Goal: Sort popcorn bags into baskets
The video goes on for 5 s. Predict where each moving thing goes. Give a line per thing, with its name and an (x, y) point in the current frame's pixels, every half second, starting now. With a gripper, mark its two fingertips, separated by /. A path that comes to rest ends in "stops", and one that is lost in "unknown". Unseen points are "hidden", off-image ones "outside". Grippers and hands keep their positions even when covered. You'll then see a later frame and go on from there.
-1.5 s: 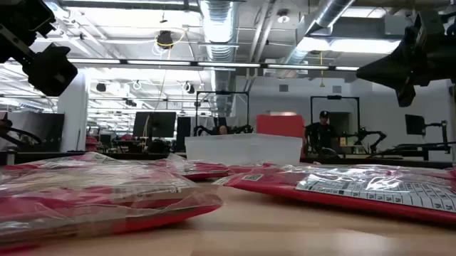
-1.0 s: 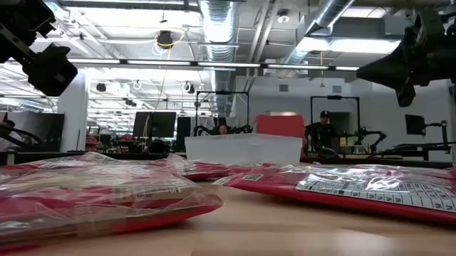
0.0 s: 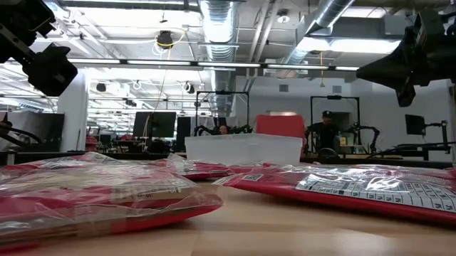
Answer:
red popcorn bag: (82, 166) (82, 166) (82, 166) (82, 166) (82, 166) (82, 166) (82, 166) (82, 166) (82, 166) (97, 166) (116, 166)
red popcorn bag: (191, 169) (191, 169) (191, 169) (191, 169) (191, 169) (191, 169) (191, 169) (191, 169) (191, 169) (200, 168) (210, 167)
robot's left gripper: (65, 45)/outside (99, 54)/(79, 19) (104, 62)/(94, 26) (109, 71)/(108, 40) (110, 34)/(103, 0) outside outside (52, 82)/(74, 70) (58, 149)/(90, 126) (62, 167)/(94, 144) (82, 187)/(102, 175)
robot's right gripper: (357, 73)/(357, 76) (357, 73)/(357, 76) (357, 73)/(357, 76) (357, 73)/(357, 76) (357, 72)/(357, 75) (356, 70)/(356, 75) (353, 74)/(354, 78) (351, 66)/(354, 84) (351, 58)/(354, 86) stops

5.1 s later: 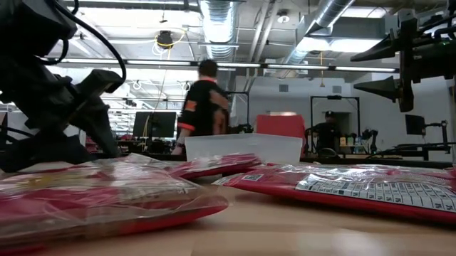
red popcorn bag: (120, 166) (126, 165) (131, 164) (133, 164) (133, 164) (133, 164) (133, 164) (129, 163) stops
robot's left gripper: (88, 187)/(99, 180) (120, 155)/(120, 155) (140, 111)/(140, 111) (114, 135)/(135, 119) (108, 154)/(129, 135) (107, 164)/(126, 141) (111, 160)/(128, 137) (108, 165)/(124, 143) (111, 174)/(128, 153) stops
robot's right gripper: (351, 58)/(355, 85) (351, 58)/(354, 86) (351, 59)/(354, 87) (328, 40)/(331, 61) (246, 93)/(246, 94) (186, 123)/(186, 123) (169, 151)/(169, 151) (175, 165)/(176, 165) (173, 160)/(173, 160) (178, 149)/(178, 149) (171, 171)/(171, 171)

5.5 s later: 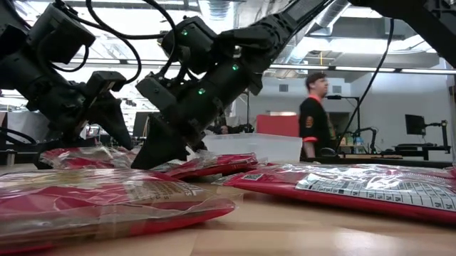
red popcorn bag: (103, 160) (130, 151) (168, 112) (210, 80) (239, 102) (247, 127) (250, 138) (248, 157) stops
red popcorn bag: (212, 166) (212, 166) (212, 166) (212, 166) (212, 166) (212, 166) (212, 166) (212, 166) (212, 166) (212, 166) (163, 170)
robot's left gripper: (111, 174)/(126, 157) (130, 157)/(130, 157) (173, 108)/(173, 108) (205, 63)/(205, 63) (241, 96)/(241, 96) (243, 117)/(243, 117) (243, 119)/(246, 115) (244, 85)/(248, 74) (205, 10)/outside (156, 99)/(161, 71) (123, 165)/(136, 144)
robot's right gripper: (144, 175)/(146, 176) (194, 115)/(195, 116) (261, 33)/(262, 34) (312, 11)/(312, 12) (328, 15)/(328, 16) (329, 19)/(330, 20) (329, 20)/(330, 21) (332, 23)/(332, 24) (327, 81)/(329, 83) (265, 136)/(268, 137) (215, 175)/(220, 175)

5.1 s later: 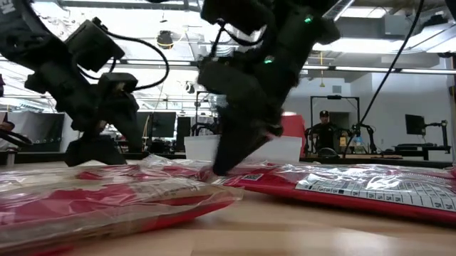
red popcorn bag: (151, 171) (145, 169) (150, 169) (147, 168) (144, 167) (145, 166) (137, 161) (146, 147) (180, 99) (211, 97) (222, 129)
robot's left gripper: (127, 168)/(140, 148) (138, 171)/(152, 149) (117, 181)/(133, 161) (115, 182)/(132, 163) (117, 181)/(133, 162) (118, 181)/(134, 161) (118, 180)/(134, 160) (140, 158)/(141, 156) (184, 79)/(184, 78) (211, 98)/(212, 98) (218, 125)/(219, 124)
robot's right gripper: (211, 175)/(215, 176) (184, 157)/(188, 158) (192, 138)/(194, 139) (175, 165)/(177, 165) (155, 161)/(157, 162) (186, 140)/(187, 140) (155, 173)/(156, 173) (193, 126)/(194, 126) (249, 44)/(249, 45) (267, 46)/(268, 46) (276, 49)/(277, 49)

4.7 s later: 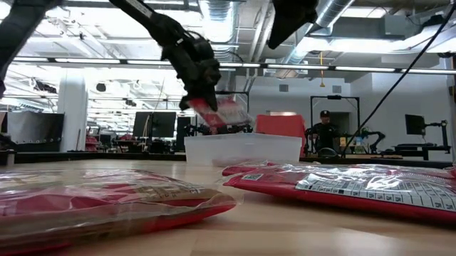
red popcorn bag: (221, 114) (222, 139) (224, 144) (226, 149) (228, 154) stops
red popcorn bag: (284, 171) (284, 171) (284, 171) (284, 171) (284, 171) (262, 171) (170, 170) (153, 168) (155, 168) (149, 161) (144, 154)
red popcorn bag: (353, 190) (353, 190) (353, 190) (353, 190) (353, 190) (350, 191) (341, 195) stops
robot's left gripper: (217, 107)/(217, 107) (218, 130)/(219, 130) (214, 130)/(222, 123) (209, 61)/(212, 47) (166, 77)/(169, 56) (133, 117)/(142, 93) (139, 121)/(149, 99) (133, 157)/(143, 142) (132, 179)/(144, 158) (127, 180)/(137, 159) (131, 159)/(133, 157)
robot's right gripper: (271, 48)/(272, 48) (276, 49)/(277, 50) (276, 50)/(277, 50) (335, 68)/(336, 68) (344, 141)/(344, 141) (304, 172)/(304, 172) (189, 124)/(190, 124) (194, 112)/(195, 113) (183, 162)/(184, 163) (180, 165)/(182, 165) (194, 107)/(196, 108)

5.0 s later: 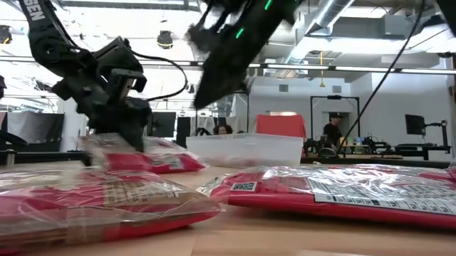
red popcorn bag: (144, 154) (187, 74) (225, 107) (242, 125) (248, 136) (248, 148) stops
red popcorn bag: (393, 174) (393, 174) (393, 174) (393, 174) (393, 174) (393, 174) (393, 174) (382, 174) (369, 174) (368, 174) (274, 173)
robot's left gripper: (131, 159)/(133, 157) (189, 68)/(189, 67) (231, 97)/(231, 96) (243, 117)/(243, 117) (245, 123)/(250, 116) (238, 105)/(245, 98) (203, 27)/(203, 25) (169, 41)/(170, 34) (137, 119)/(149, 93) (140, 131)/(155, 105) (153, 164)/(170, 138)
robot's right gripper: (194, 107)/(196, 108) (267, 27)/(267, 28) (286, 26)/(287, 26) (301, 24)/(303, 25) (303, 26)/(306, 27) (303, 28)/(305, 28) (356, 83)/(356, 83) (403, 171)/(404, 171) (287, 125)/(287, 125) (371, 158)/(371, 158) (269, 170)/(269, 170)

